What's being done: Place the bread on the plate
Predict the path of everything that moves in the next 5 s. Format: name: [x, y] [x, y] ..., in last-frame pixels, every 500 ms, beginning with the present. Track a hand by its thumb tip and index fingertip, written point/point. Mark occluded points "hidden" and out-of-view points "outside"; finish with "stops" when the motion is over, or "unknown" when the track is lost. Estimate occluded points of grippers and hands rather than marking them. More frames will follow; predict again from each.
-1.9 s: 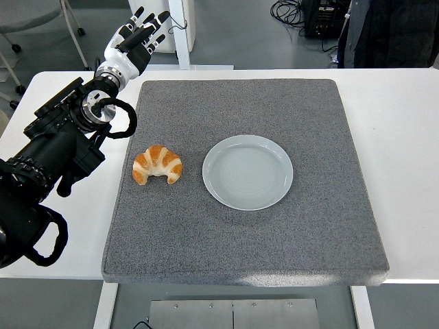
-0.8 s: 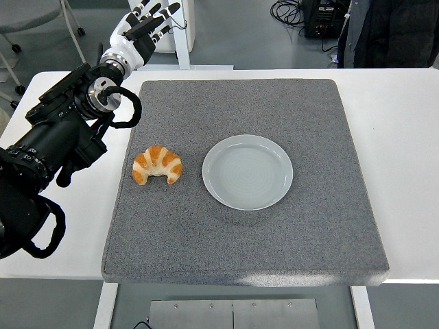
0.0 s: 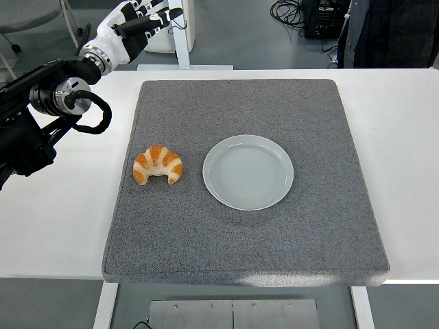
croissant: [158, 163] [158, 163] [158, 163] [158, 163] [158, 163] [158, 163] [158, 163] [159, 160] [155, 135] [155, 88] [187, 66]
black and white robot hand: [182, 11]/[158, 0] [180, 34]/[159, 0] [167, 85]/[162, 13] [148, 128]/[160, 59] [131, 162]/[150, 99] [149, 176]/[166, 116] [154, 179]/[170, 121] [160, 176]/[173, 132] [156, 148]/[168, 123] [155, 102]/[170, 76] [185, 81]/[204, 53]

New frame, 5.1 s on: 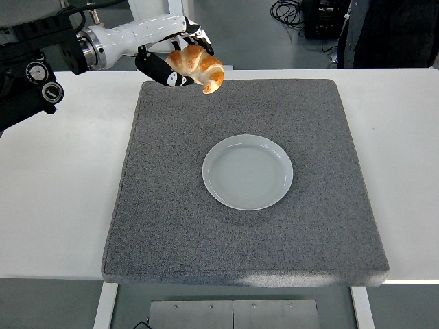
croissant: [195, 67] [255, 96] [274, 120] [252, 156] [253, 168] [253, 173] [250, 169] stops
black and white robot hand: [193, 82]/[213, 54] [248, 109]/[275, 85] [266, 131]/[293, 112] [246, 165]/[271, 149] [248, 178]/[272, 162] [249, 183]/[272, 167] [245, 180]/[278, 147] [246, 159]/[293, 102] [238, 82]/[264, 1] [205, 25]/[201, 0] [190, 2]/[163, 0]

